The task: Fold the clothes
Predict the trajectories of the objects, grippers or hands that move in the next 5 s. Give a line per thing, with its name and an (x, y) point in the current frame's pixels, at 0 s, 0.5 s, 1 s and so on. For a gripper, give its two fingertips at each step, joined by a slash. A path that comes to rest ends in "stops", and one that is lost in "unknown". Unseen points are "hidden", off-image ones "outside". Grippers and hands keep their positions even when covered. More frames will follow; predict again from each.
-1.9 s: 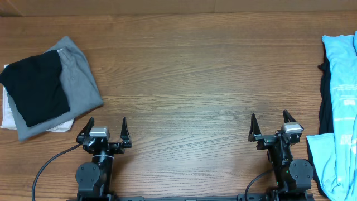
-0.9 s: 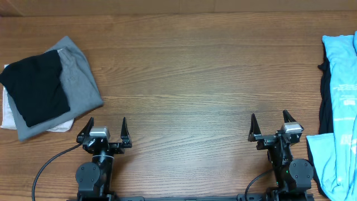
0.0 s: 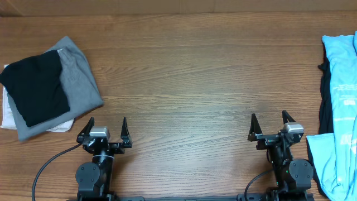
light blue printed t-shirt: (341, 118) (341, 118) (341, 118) (341, 118) (341, 118) (341, 118) (341, 118) (343, 106) (333, 91) (302, 84) (276, 82)
crumpled black garment: (334, 130) (334, 130) (334, 130) (334, 130) (334, 130) (334, 130) (334, 130) (334, 130) (334, 132) (326, 139) (319, 142)
robot's left gripper: (94, 119)/(124, 118) (93, 123)/(124, 122) (89, 111)/(120, 109) (93, 108)/(124, 106) stops
robot's right gripper: (253, 115)/(283, 112) (262, 112)/(290, 114) (262, 89)/(291, 96) (307, 120)/(327, 141) (310, 130)/(320, 144) (309, 133)/(318, 145) (314, 140)/(314, 140) (333, 121)/(333, 121) (307, 70)/(307, 70) (219, 64)/(219, 64) (171, 53)/(178, 48)

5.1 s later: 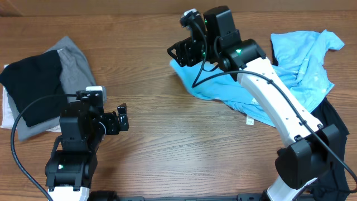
light blue printed t-shirt: (272, 82) (270, 84) (270, 84) (270, 84) (270, 84) (269, 78) (237, 65) (215, 63) (215, 65) (215, 65) (212, 65)
crumpled black garment: (318, 142) (317, 142) (317, 142) (317, 142) (317, 142) (317, 142) (306, 131) (295, 128) (295, 128) (295, 128) (302, 126)
robot's left gripper: (93, 107)/(124, 105) (104, 97)/(132, 96) (164, 95)/(188, 96) (187, 95)/(208, 92) (197, 91)/(203, 90) (184, 72)/(184, 72) (137, 31)/(137, 31) (116, 21)/(117, 21) (109, 35)/(110, 34) stops
robot's right gripper: (170, 52)/(187, 44) (291, 64)/(315, 83) (306, 92)/(325, 114) (302, 97)/(323, 118) (291, 112)/(311, 133) (301, 120)/(303, 123) (297, 124)/(297, 124) (291, 111)/(291, 111) (281, 86)/(282, 87) (259, 94)/(260, 94) (271, 89)/(271, 89)

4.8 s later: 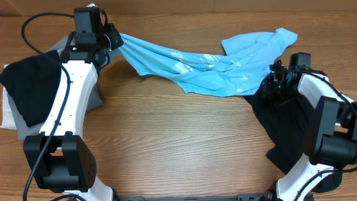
light blue printed t-shirt: (215, 65) (207, 66) (202, 68) (203, 70) (203, 70) (203, 70) (200, 72) (197, 74) (193, 76) (188, 76) (182, 77)
crumpled black garment: (295, 128) (313, 121) (325, 117) (327, 119) (334, 124) (343, 127) (343, 129) (343, 132) stops
robot's left gripper: (109, 36)/(110, 35) (104, 32)/(105, 31) (102, 29)/(104, 28) (102, 30)/(104, 29) (108, 41)/(115, 38) (149, 64)/(165, 61) (168, 93)/(178, 90) (171, 97)/(171, 97) (106, 83)/(110, 81) (116, 97)/(140, 85) (128, 107)/(142, 100)
robot's right gripper: (261, 94)/(261, 94) (320, 96)/(320, 96) (326, 91)/(329, 94) (277, 70)/(280, 71) (291, 74)/(298, 76) (324, 73)/(336, 87) (298, 63)/(312, 75) (296, 67)/(311, 79) (298, 76)/(314, 88) stops

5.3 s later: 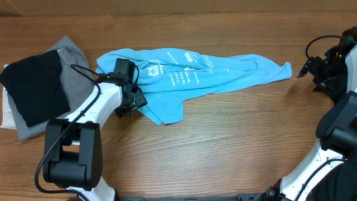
light blue printed t-shirt: (181, 77) (181, 77) (181, 79) (181, 83) stops
robot's left gripper: (127, 110)/(141, 103) (128, 106)/(142, 98) (138, 105)/(138, 105) (125, 115)/(126, 115) (124, 112)/(124, 112) (124, 111)/(125, 111) stops
robot's right gripper: (297, 77)/(314, 90) (297, 77)/(314, 90) (297, 77)/(314, 90) (284, 87)/(300, 100) (266, 74)/(278, 83) (269, 71)/(281, 80) (271, 75)/(280, 83) (270, 77)/(278, 83) (271, 74)/(279, 80) (271, 77)/(276, 81) (275, 79)/(277, 81)

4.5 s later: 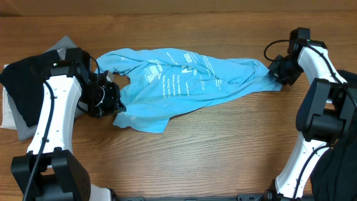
light blue printed t-shirt: (180, 84) (180, 84) (180, 84) (180, 84) (180, 84) (182, 81) (197, 68) (223, 64) (220, 69) (215, 55) (194, 12)
robot's left gripper: (124, 109)/(124, 109) (124, 109)/(124, 109) (124, 109)/(124, 109) (124, 109)/(124, 109) (124, 109)/(124, 109) (124, 108)/(124, 108) (107, 66)/(107, 66) (88, 25)/(88, 25) (98, 24)/(98, 24) outside outside
robot's right gripper: (271, 77)/(276, 81) (276, 78)/(278, 80) (275, 76)/(284, 82) (274, 75)/(279, 80) (272, 77)/(277, 81) (275, 84)/(275, 84) (330, 46)/(330, 46) outside outside outside outside

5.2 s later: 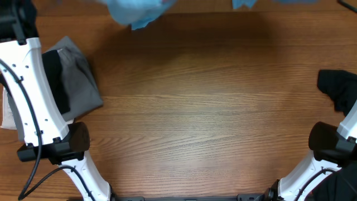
light blue printed t-shirt: (184, 3) (201, 38) (216, 69) (215, 76) (210, 80) stops
robot's left gripper: outside (140, 54)/(140, 54) (141, 103)/(141, 103) (130, 123)/(130, 123) (123, 133)/(123, 133) (131, 104)/(131, 104) (131, 97)/(131, 97) stops
robot's right gripper: outside (321, 60)/(321, 60) (320, 104)/(320, 104) (320, 122)/(320, 122) (321, 116)/(321, 116) (305, 86)/(306, 87) (304, 80)/(308, 82) (298, 88)/(303, 91) (289, 94)/(297, 100) (287, 92)/(291, 96) (288, 96)/(288, 96)

